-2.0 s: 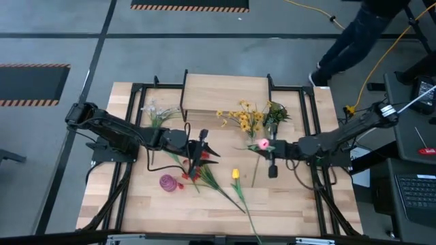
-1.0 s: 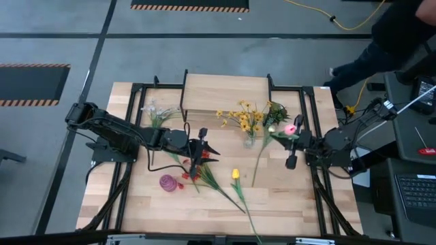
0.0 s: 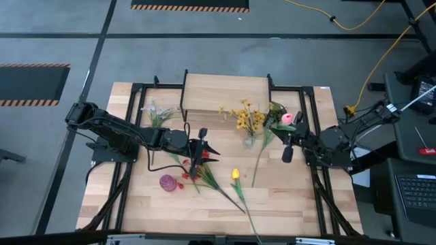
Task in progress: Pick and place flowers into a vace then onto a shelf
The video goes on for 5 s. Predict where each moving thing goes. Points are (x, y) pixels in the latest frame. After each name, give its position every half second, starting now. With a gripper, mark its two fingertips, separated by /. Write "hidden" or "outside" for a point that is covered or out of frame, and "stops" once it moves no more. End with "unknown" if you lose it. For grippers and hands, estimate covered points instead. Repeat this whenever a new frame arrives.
pink tulip: (280, 127) (271, 129) (263, 131) (256, 133) (254, 130) (254, 129) (253, 134) (252, 140) stops
robot's left gripper: (220, 155)/(219, 160) (220, 155)/(219, 160) (220, 155)/(219, 160) (220, 155)/(219, 160) (220, 155)/(219, 160) (219, 155)/(218, 160) (219, 155)/(218, 160) (219, 155)/(218, 160) (218, 155)/(217, 160) (215, 149)/(215, 152) (208, 146)/(208, 146)
robot's right gripper: (269, 127)/(269, 127) (262, 127)/(262, 127) (255, 132)/(256, 132) (253, 135)/(253, 134) (253, 137)/(255, 132) (254, 135)/(257, 130) (255, 145)/(257, 139) (257, 152)/(257, 152) (259, 158)/(259, 158) (258, 161)/(258, 161) (255, 171)/(255, 171)

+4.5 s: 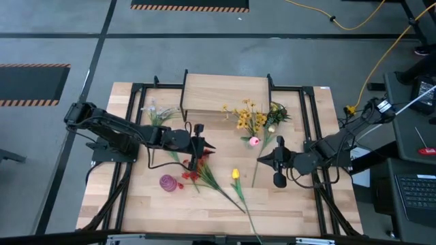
yellow tulip: (245, 202) (245, 202) (245, 202) (245, 202) (245, 202) (245, 202) (245, 202) (245, 202) (246, 201) (246, 194) (246, 187)
robot's left gripper: (215, 149)/(215, 152) (208, 146)/(208, 146) (197, 138)/(197, 138) stops
robot's right gripper: (258, 161)/(258, 161) (255, 171)/(255, 171) (255, 179)/(255, 179) (252, 190)/(253, 188) (246, 195)/(250, 188) (241, 198)/(245, 191) (239, 199)/(243, 192) (239, 195)/(243, 188) (239, 195)/(243, 188) (241, 190)/(241, 189) (240, 187)/(240, 187)

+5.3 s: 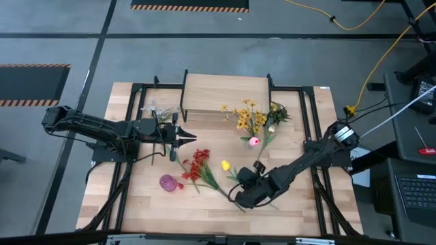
yellow tulip: (247, 183) (242, 171) (240, 161) (248, 156) (261, 148) (269, 139) (273, 134) (277, 130) (274, 127) (268, 124) (263, 123)
robot's right gripper: (240, 181)/(240, 181) (238, 166)/(238, 166) (235, 160)/(235, 159) (249, 159)/(249, 159) (263, 149)/(264, 149) (268, 148)/(268, 148) (277, 137)/(277, 137) (277, 131)/(277, 131) (271, 126)/(271, 126) (265, 124)/(266, 124) (261, 123)/(261, 123)

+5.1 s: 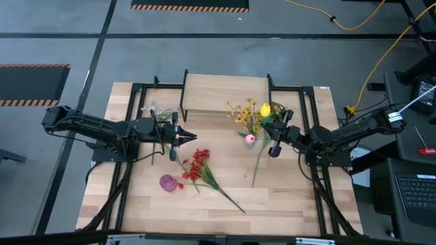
yellow tulip: (262, 123) (258, 126) (255, 129) (257, 130) (259, 131) (260, 132) stops
robot's left gripper: (197, 136)/(197, 138) (197, 136)/(197, 138) (197, 136)/(197, 138) (197, 136)/(197, 138) (197, 137)/(197, 138) (197, 137)/(197, 138) (197, 137)/(197, 138) (197, 137)/(197, 138) (194, 126)/(194, 126) (178, 121)/(178, 121) (166, 123)/(167, 124)
robot's right gripper: (261, 124)/(261, 123) (257, 128)/(257, 128) (256, 130)/(256, 130) (255, 133)/(256, 129) (255, 134)/(258, 126) (259, 136)/(262, 128) (265, 137)/(268, 128) (268, 139)/(271, 129) (269, 150)/(269, 150) stops

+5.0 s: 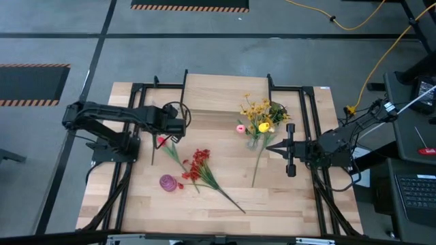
white flower bunch: (157, 127) (157, 127) (157, 127) (157, 125) (157, 120) (157, 116) (161, 99) (169, 82) (183, 86) (211, 113) (226, 138)
robot's left gripper: (166, 123)/(167, 124) (156, 124)/(161, 126) (152, 127)/(158, 129) (152, 135)/(157, 137) (156, 137)/(158, 137) (158, 132)/(158, 132) (155, 113)/(155, 113) (166, 95)/(166, 95) (177, 102)/(177, 102) (203, 125)/(203, 125) (221, 147)/(221, 147)
robot's right gripper: (266, 149)/(266, 149) (266, 150)/(266, 150) (266, 150)/(266, 150) (266, 150)/(266, 150) (266, 150)/(266, 150) (266, 151)/(266, 150) (266, 151)/(266, 150) (266, 151)/(266, 150) (266, 151)/(266, 150) (266, 151)/(265, 150) (259, 162)/(259, 161)

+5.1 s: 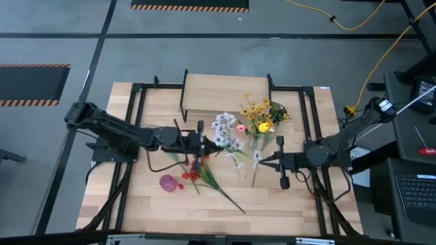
white flower bunch: (228, 143) (239, 152) (251, 159) (262, 163) (262, 166) (262, 170) (254, 170) (257, 160) (266, 150) (272, 142) (278, 134)
robot's left gripper: (224, 148)/(224, 148) (234, 154)/(234, 154) (252, 157)/(252, 158) (258, 162)/(258, 162) (258, 158)/(258, 158) (257, 161)/(257, 163) (248, 167)/(246, 172) (236, 161)/(236, 163) (228, 156)/(228, 156) (218, 146)/(218, 146) (218, 146)/(218, 146)
robot's right gripper: (258, 163)/(258, 162) (254, 164)/(254, 163) (254, 168)/(254, 159) (253, 165)/(253, 156) (253, 165)/(253, 160) (252, 161)/(252, 161) (252, 158)/(252, 157) (258, 157)/(258, 156) (261, 150)/(262, 150) (273, 138)/(273, 138) (269, 133)/(269, 133)

